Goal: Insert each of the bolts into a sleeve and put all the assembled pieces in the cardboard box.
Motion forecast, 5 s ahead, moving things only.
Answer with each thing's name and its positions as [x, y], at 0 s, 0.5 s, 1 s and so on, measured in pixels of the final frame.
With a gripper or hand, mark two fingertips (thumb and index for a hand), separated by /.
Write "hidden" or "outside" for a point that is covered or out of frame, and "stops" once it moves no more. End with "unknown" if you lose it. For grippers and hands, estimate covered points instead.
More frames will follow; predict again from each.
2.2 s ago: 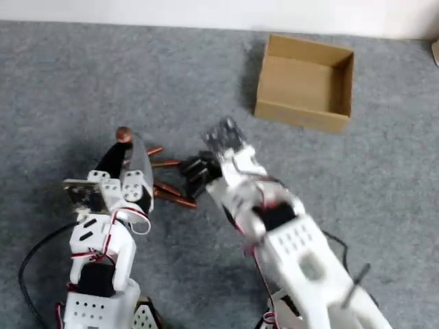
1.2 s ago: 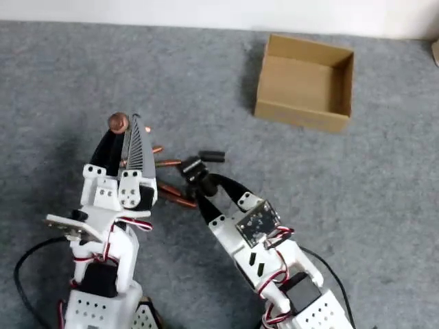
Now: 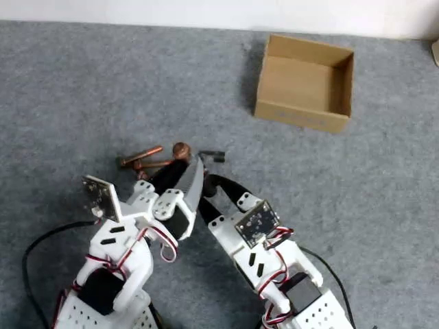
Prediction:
copper bolt: [182, 156] [189, 173] [205, 182] [211, 182] [212, 178] [211, 179] [211, 180] [211, 181] [221, 178] [258, 151] hidden
black sleeve: [209, 186] [205, 192] [209, 188] [210, 188] [210, 186] [210, 187] [210, 187] [210, 187] [220, 183] [257, 157] hidden
left gripper: [180, 160]/[199, 155] [187, 178]/[203, 173] [193, 177]/[215, 186] [182, 171]/[233, 192] [204, 166]/[223, 175] [203, 165]/[232, 181] [203, 164]/[241, 186] [163, 155]/[204, 165] [125, 151]/[148, 149] [122, 154]/[128, 154] [119, 153]/[125, 153]
right gripper: [198, 193]/[211, 175] [197, 197]/[209, 183] [202, 193]/[215, 180] [201, 188]/[219, 173] [201, 188]/[219, 173] [201, 188]/[219, 172] [201, 187]/[218, 172] [201, 187]/[218, 172] [211, 181]/[228, 169] [247, 153]/[266, 148] [286, 107]/[304, 104]

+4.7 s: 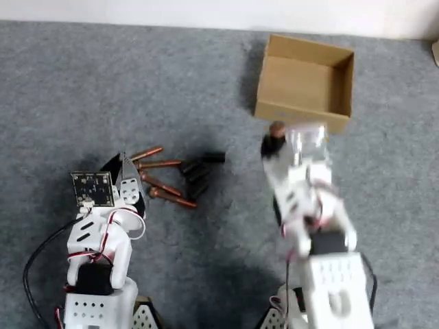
copper bolt: [276, 136] hidden hidden hidden [319, 108] hidden [319, 108] stops
black sleeve: [275, 142] hidden hidden hidden hidden hidden [322, 109] stops
left gripper: [119, 153]/[125, 153] [119, 153]/[125, 153] [119, 153]/[125, 153] [119, 153]/[125, 153] [119, 153]/[125, 153] [119, 153]/[125, 153] [119, 153]/[125, 153] [114, 153]/[120, 153] [104, 154]/[109, 154] stops
right gripper: [265, 139]/[284, 136] [300, 85]/[317, 84] [306, 92]/[325, 91] [310, 86]/[335, 86] [307, 68]/[347, 66] [276, 110]/[324, 95] [227, 182]/[268, 151] [205, 187]/[238, 155] [189, 177]/[217, 155] [197, 167]/[219, 151] [207, 163]/[224, 150]
human hand: outside [412, 321]/[427, 302] [425, 323]/[430, 311] [432, 325]/[432, 317] outside outside outside outside outside outside outside

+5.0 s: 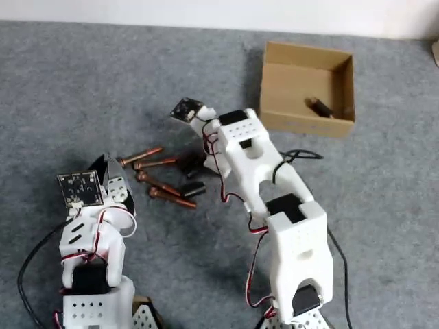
black sleeve: hidden hidden hidden hidden hidden hidden [241, 200] [256, 205] [263, 211] [258, 214] [254, 217]
black sleeve: [193, 169] [193, 171] [192, 173] [191, 175] stops
left gripper: [104, 154]/[109, 154] [104, 154]/[109, 154] [104, 154]/[109, 154] [104, 154]/[109, 154] [104, 154]/[109, 154] [100, 154]/[105, 154] [105, 155]/[112, 156] [121, 164]/[133, 161] [132, 174]/[146, 166] [138, 181]/[151, 170] [143, 187]/[155, 174]
right gripper: [207, 163]/[224, 150] [201, 169]/[217, 155] [197, 171]/[212, 158] [197, 170]/[211, 158] [196, 168]/[209, 157] [205, 156]/[218, 145] [226, 183]/[239, 173] [251, 211]/[264, 202] [258, 217]/[271, 207] [253, 220]/[265, 210] [249, 222]/[261, 213]

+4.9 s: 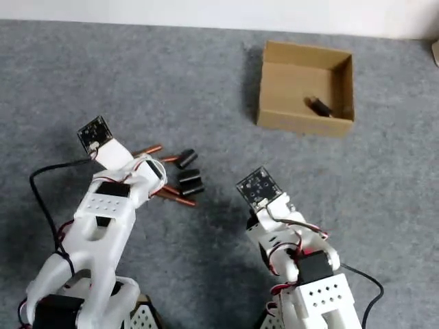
copper bolt: [159, 184] [159, 184] [159, 184] hidden hidden hidden hidden [162, 142] [192, 152] [210, 158] [207, 153]
black sleeve: [254, 217] [254, 218] [254, 218] [254, 219] [254, 219] [254, 219] [237, 205] [221, 192] stops
copper bolt: [171, 197] [171, 197] [171, 197] [163, 208] [152, 223] [141, 237] [139, 240] [139, 240] hidden hidden hidden
left gripper: [143, 186]/[155, 173] [143, 187]/[153, 176] [144, 188]/[151, 178] [146, 181]/[155, 173] [149, 172]/[159, 166] [152, 163]/[164, 159] [153, 153]/[167, 151] [155, 143]/[173, 142] [186, 153]/[202, 152] [205, 159]/[220, 160] [201, 155]/[218, 155]
right gripper: [249, 222]/[261, 212] [249, 223]/[261, 213] [248, 224]/[261, 214] [248, 224]/[261, 215] [248, 224]/[261, 215] [248, 224]/[261, 215] [231, 210]/[245, 200] [213, 196]/[228, 185] stops

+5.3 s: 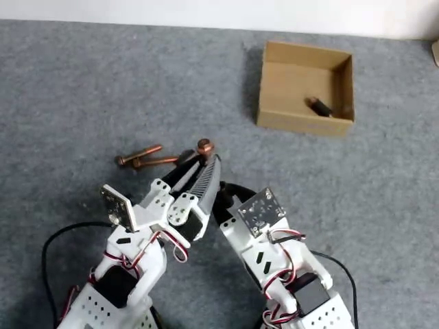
copper bolt: [206, 153] [204, 152] [201, 151] [209, 161] [218, 169] [228, 176] [234, 182] [240, 185] [263, 149] [299, 86] [327, 71]
black sleeve: [222, 190] [217, 195] [216, 192] [219, 188] [223, 184] [229, 183] [234, 185] [240, 187] [262, 155] hidden hidden
left gripper: [201, 155]/[217, 155] [199, 154]/[216, 154] [194, 153]/[212, 152] [201, 159]/[226, 163] [208, 164]/[238, 173] [212, 165]/[246, 180] [200, 155]/[236, 169] [171, 142]/[184, 144] [154, 137]/[160, 135] stops
right gripper: [214, 194]/[228, 183] [209, 199]/[223, 188] [208, 195]/[221, 184] [212, 192]/[226, 181] [216, 189]/[231, 177] [221, 184]/[238, 174] [224, 185]/[241, 173] [230, 185]/[246, 174] [254, 155]/[271, 145] [291, 94]/[308, 88] [318, 79]/[336, 78]

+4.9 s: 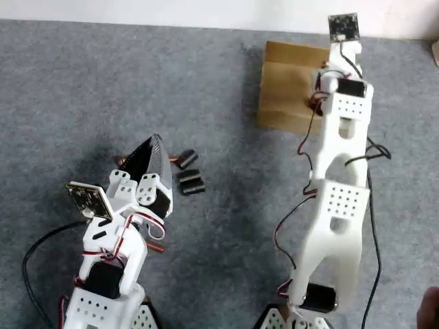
copper bolt: [319, 108] [319, 108] [311, 112] stops
copper bolt: [327, 71] hidden hidden hidden hidden [334, 105] stops
left gripper: [152, 136]/[157, 134] [152, 137]/[158, 136] [152, 137]/[158, 136] [138, 138]/[145, 135] [111, 158]/[120, 157] [81, 187]/[91, 188] [78, 186]/[87, 184] [79, 183]/[87, 181] [78, 182]/[86, 180] [62, 190]/[73, 190] [32, 198]/[40, 195]
right gripper: [318, 77]/[335, 76] [319, 84]/[340, 84] [324, 71]/[352, 73] [287, 88]/[327, 64] [246, 147]/[292, 101] [208, 220]/[246, 163] [189, 217]/[216, 161] [182, 211]/[202, 167] [182, 208]/[198, 171] [184, 214]/[193, 175] [180, 209]/[191, 170]
human hand: [420, 316]/[431, 291] [406, 323]/[428, 297] outside outside outside outside outside outside outside outside outside

